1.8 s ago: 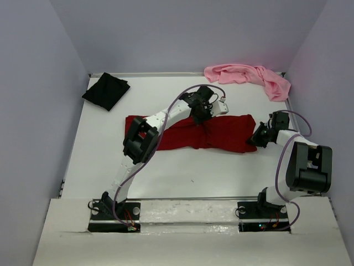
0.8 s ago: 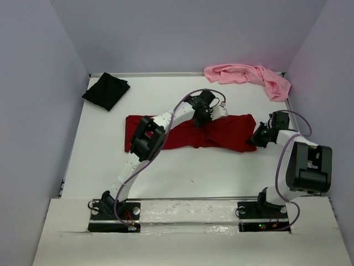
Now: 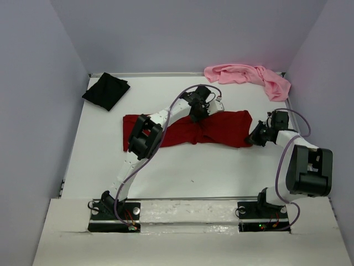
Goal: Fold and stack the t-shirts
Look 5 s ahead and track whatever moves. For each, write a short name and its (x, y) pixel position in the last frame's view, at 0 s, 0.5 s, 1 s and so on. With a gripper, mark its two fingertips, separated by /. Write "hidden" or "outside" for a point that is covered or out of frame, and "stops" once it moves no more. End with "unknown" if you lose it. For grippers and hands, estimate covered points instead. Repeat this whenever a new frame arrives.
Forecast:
robot's left gripper: (198, 120)/(198, 120) (198, 120)/(198, 120) (198, 121)/(198, 121) (198, 121)/(198, 121) (197, 121)/(197, 121) (197, 121)/(197, 121) (197, 120)/(197, 120) (197, 120)/(197, 120) (196, 119)/(196, 119) (196, 116)/(196, 116) (197, 109)/(198, 113)
robot's right gripper: (244, 140)/(244, 140) (218, 135)/(219, 135) (198, 150)/(199, 150) (196, 146)/(196, 146) (194, 144)/(194, 144) (194, 143)/(194, 143) (191, 132)/(191, 132) (191, 137)/(191, 137) (193, 140)/(193, 140) stops

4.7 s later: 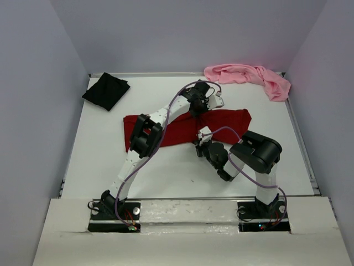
robot's left gripper: (197, 114)/(197, 114) (195, 101)/(199, 115) (189, 101)/(196, 115) (150, 91)/(166, 92) (146, 111)/(161, 106) (138, 104)/(153, 98) (138, 106)/(153, 99) (140, 112)/(155, 106) (148, 130)/(162, 123) (141, 130)/(155, 124) (143, 132)/(146, 131)
robot's right gripper: (193, 140)/(193, 140) (193, 140)/(193, 140) (192, 141)/(192, 141) (192, 141)/(192, 141) (185, 113)/(193, 110) (197, 109)/(217, 105) (214, 83)/(230, 85) (228, 98)/(240, 105) (228, 113)/(240, 122) (232, 126)/(237, 130) (235, 129)/(235, 129)

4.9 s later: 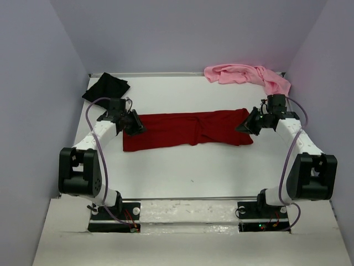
red t-shirt: (188, 129) (188, 129) (188, 129) (187, 129) (187, 128) (186, 127) (184, 128) (179, 128) stops
robot's left gripper: (143, 131)/(146, 130) (139, 135)/(145, 133) (134, 138)/(142, 135) (132, 142)/(140, 139) (129, 143)/(139, 141) (138, 147)/(148, 148) (154, 162)/(165, 164) (162, 175)/(173, 179) (163, 145)/(177, 147) (145, 154)/(159, 154) (146, 162)/(159, 162)
robot's right gripper: (235, 129)/(235, 129) (237, 132)/(237, 132) (240, 134)/(241, 135) (244, 132)/(248, 134) (243, 130)/(247, 133) (235, 118)/(239, 120) (227, 107)/(232, 109) (216, 98)/(221, 100) (213, 99)/(218, 101) stops

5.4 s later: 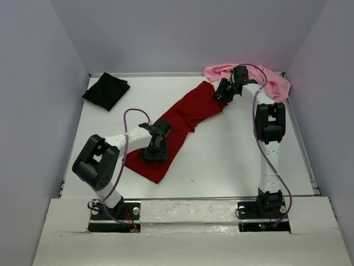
red t-shirt: (177, 129) (180, 132) (181, 137) (182, 141) stops
robot's left gripper: (148, 162)/(162, 163) (158, 168)/(171, 171) (169, 176)/(181, 182) (174, 180)/(186, 186) (189, 138)/(204, 142) (162, 133)/(177, 130) (154, 148)/(169, 145) (150, 169)/(165, 167) (148, 182)/(164, 181) (151, 179)/(165, 178) (155, 177)/(169, 177)
robot's right gripper: (212, 98)/(217, 101) (207, 92)/(212, 95) (194, 89)/(200, 93) (193, 85)/(198, 89) (205, 72)/(210, 77) (221, 78)/(226, 85) (223, 116)/(229, 124) (216, 165)/(224, 170) (209, 185)/(218, 189) (200, 184)/(209, 187) (193, 187)/(202, 188)

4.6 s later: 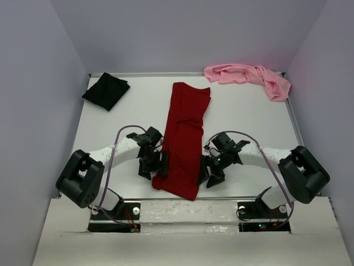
red t-shirt: (184, 140) (184, 140) (184, 140) (184, 140) (186, 140) (190, 139) (192, 135) (193, 127) (192, 115) (191, 120) (192, 127)
robot's left gripper: (152, 178)/(166, 178) (156, 178)/(169, 178) (157, 178)/(169, 178) (164, 178)/(167, 178) (167, 180)/(167, 180) (180, 178)/(180, 178) (182, 178)/(182, 178) (185, 165)/(185, 165) (185, 150)/(185, 150) (177, 157)/(177, 157) (176, 166)/(176, 166)
robot's right gripper: (197, 184)/(206, 187) (193, 187)/(202, 188) (195, 186)/(197, 186) (196, 187)/(196, 187) (200, 187)/(200, 187) (206, 185)/(206, 185) (211, 179)/(211, 179) (207, 169)/(207, 169) (203, 151)/(203, 151) (209, 158)/(209, 158) (213, 165)/(213, 165)

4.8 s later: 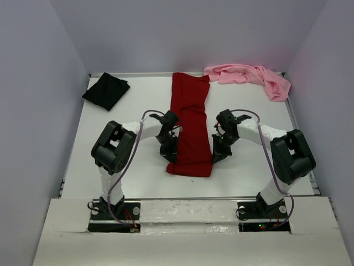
red t-shirt: (191, 124) (192, 131) (192, 134) (192, 134) (192, 134) (192, 134) (193, 134) (193, 133) (193, 131) (192, 127) (192, 123)
robot's left gripper: (175, 164)/(175, 164) (175, 169)/(175, 169) (167, 171)/(183, 170) (162, 180)/(178, 179) (164, 182)/(180, 179) (169, 180)/(183, 176) (173, 183)/(185, 180) (178, 183)/(178, 183) (178, 177)/(178, 177) (176, 171)/(176, 171) (178, 162)/(178, 162)
robot's right gripper: (212, 163)/(212, 163) (215, 170)/(215, 170) (213, 171)/(221, 173) (215, 181)/(222, 183) (212, 180)/(219, 183) (210, 181)/(216, 183) (210, 183)/(212, 184) (211, 184)/(211, 184) (209, 174)/(209, 174) (209, 168)/(209, 168) (208, 161)/(208, 161)

